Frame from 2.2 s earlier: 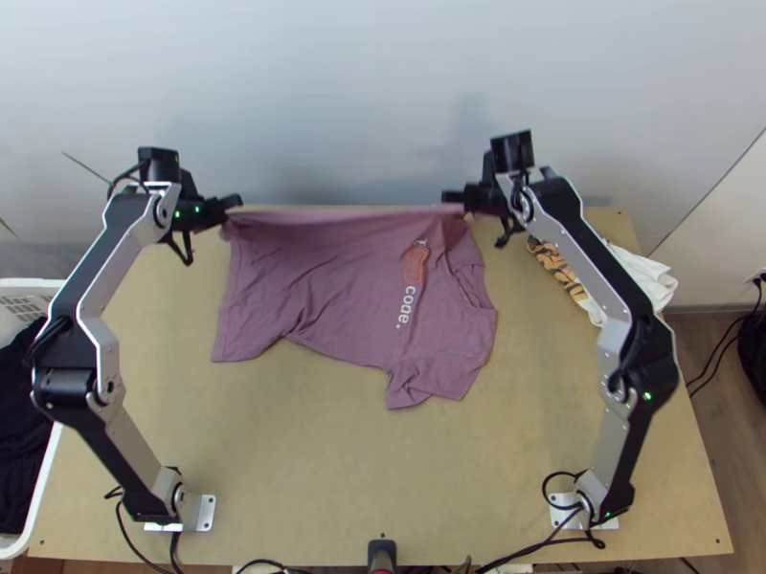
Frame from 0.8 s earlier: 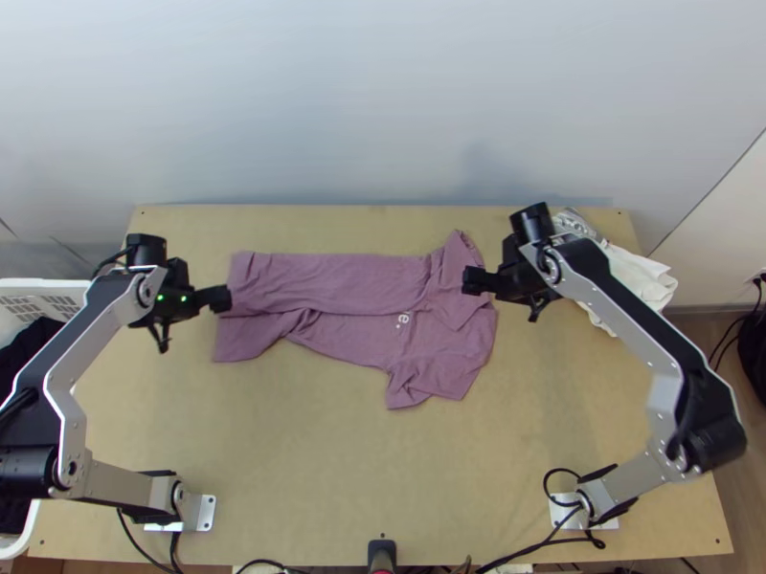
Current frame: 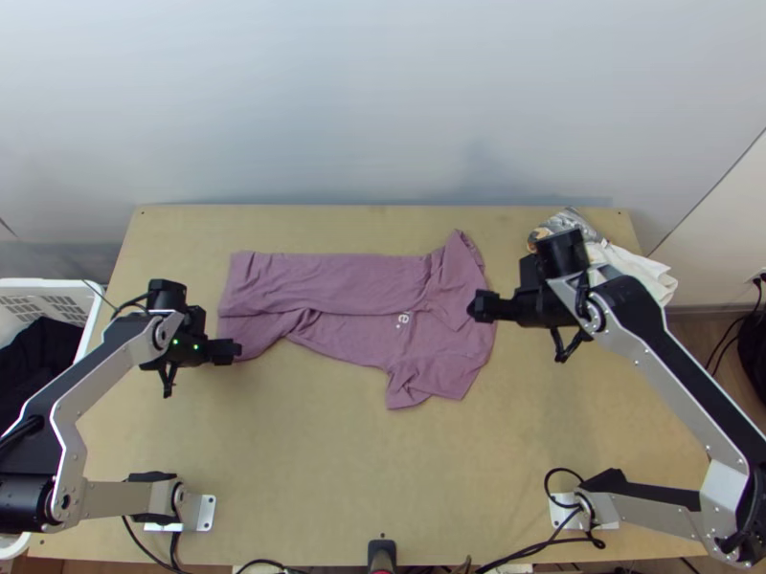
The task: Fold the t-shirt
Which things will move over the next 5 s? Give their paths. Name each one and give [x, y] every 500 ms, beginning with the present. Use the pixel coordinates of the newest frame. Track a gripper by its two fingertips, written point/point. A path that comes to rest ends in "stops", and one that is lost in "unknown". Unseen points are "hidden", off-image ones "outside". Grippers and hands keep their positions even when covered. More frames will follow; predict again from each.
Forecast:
purple t-shirt: [373, 313] [373, 313] [375, 312] [375, 312] [370, 310] [366, 306] [362, 296] [363, 282] [372, 276] stops
robot's left gripper: [208, 358]/[233, 357] [227, 355]/[227, 355] [222, 329]/[222, 329] [219, 324]/[219, 324] [212, 325]/[212, 325] [201, 327]/[201, 327] [204, 312]/[204, 312] [210, 262]/[210, 262] [228, 254]/[228, 254] [218, 258]/[249, 247] [211, 277]/[245, 269]
robot's right gripper: [464, 309]/[506, 313] [446, 361]/[486, 355] [435, 402]/[472, 389] [446, 391]/[456, 386] [461, 368]/[462, 368] [482, 346]/[483, 346] [484, 305]/[485, 305] [480, 257]/[480, 257] [481, 244]/[483, 245] [465, 235]/[498, 246] [439, 235]/[474, 245]

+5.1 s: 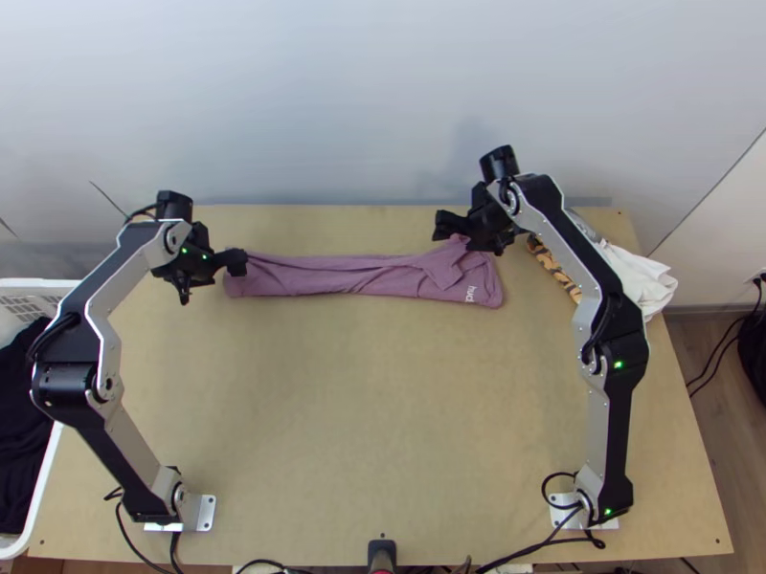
purple t-shirt: [373, 275] [375, 275] [377, 272] [378, 268] [363, 267] [347, 267] [367, 267] [385, 267] [395, 273] stops
robot's left gripper: [212, 281]/[246, 272] [230, 290]/[258, 286] [251, 276]/[252, 276] [247, 231]/[249, 231] [240, 218]/[242, 217] [206, 225]/[207, 224] [270, 215]/[271, 215] [367, 234]/[368, 234] [413, 256]/[414, 256] [423, 259]/[451, 268] [335, 215]/[374, 216]
robot's right gripper: [433, 237]/[468, 246] [416, 233]/[452, 241] [402, 241]/[438, 247] [382, 278]/[416, 281] [383, 277]/[417, 281] [410, 234]/[445, 244] [429, 233]/[464, 246] [450, 235]/[484, 250] [467, 233]/[502, 250] [474, 235]/[508, 252] [433, 242]/[471, 241]

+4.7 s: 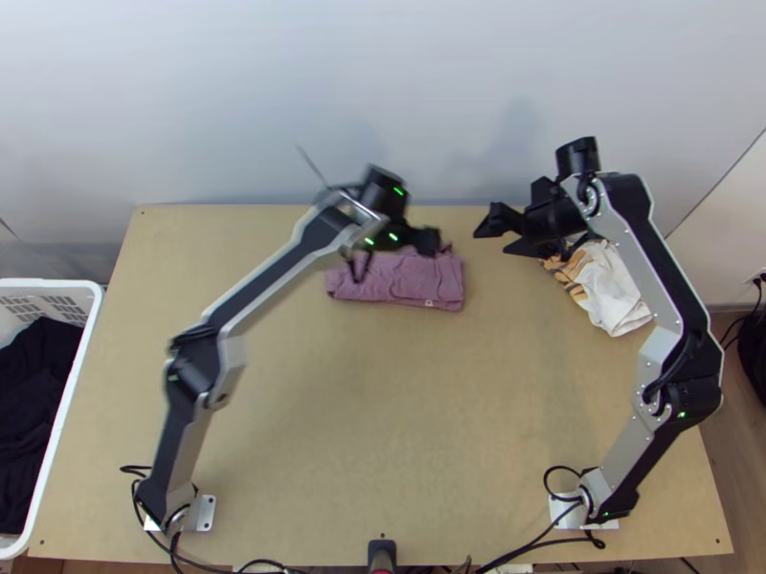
purple t-shirt: [399, 275] [399, 275] [399, 275] [399, 275] [399, 274] [407, 261] [471, 235] [548, 206] [624, 239] [640, 253] [615, 253]
robot's left gripper: [406, 235]/[442, 242] [295, 221]/[334, 219] [262, 237]/[301, 231] [251, 250]/[288, 241] [245, 252]/[282, 243] [245, 249]/[282, 240] [245, 245]/[283, 236] [234, 254]/[273, 245] [226, 262]/[265, 252] [200, 260]/[239, 248] [196, 260]/[235, 248]
robot's right gripper: [470, 234]/[503, 250] [405, 262]/[441, 244] [380, 294]/[402, 257] [387, 309]/[397, 270] [392, 298]/[398, 265] [405, 259]/[406, 256] [437, 200]/[440, 198] [570, 169]/[574, 167] [692, 203]/[697, 202] [627, 221]/[630, 221] [618, 201]/[622, 202]

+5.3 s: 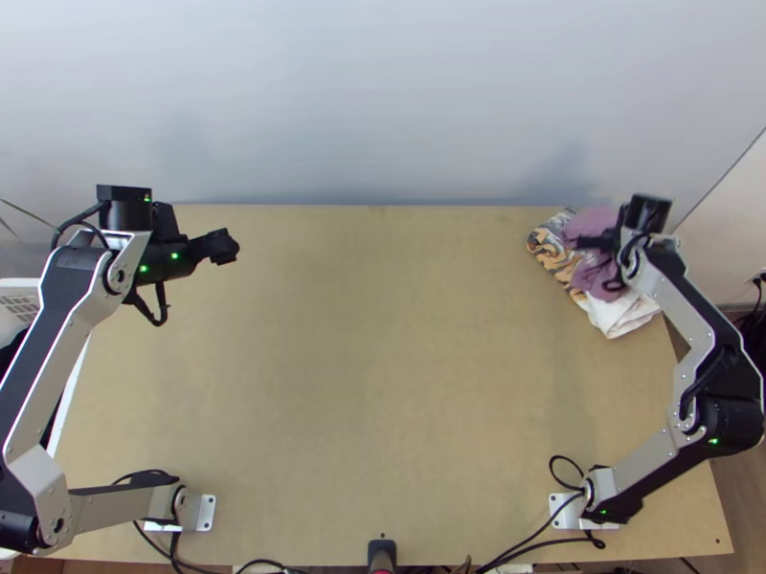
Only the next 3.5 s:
robot's left gripper: [199, 257]/[239, 245] [202, 259]/[242, 247] [203, 262]/[244, 251] [158, 265]/[205, 254] [127, 317]/[178, 308] [135, 359]/[183, 353] [143, 358]/[189, 350] [142, 359]/[188, 351]
robot's right gripper: [618, 236]/[622, 236] [579, 253]/[623, 256] [586, 248]/[628, 254] [605, 229]/[652, 237] [576, 264]/[631, 264] [554, 341]/[608, 333] [560, 346]/[612, 346] [561, 347]/[612, 348]

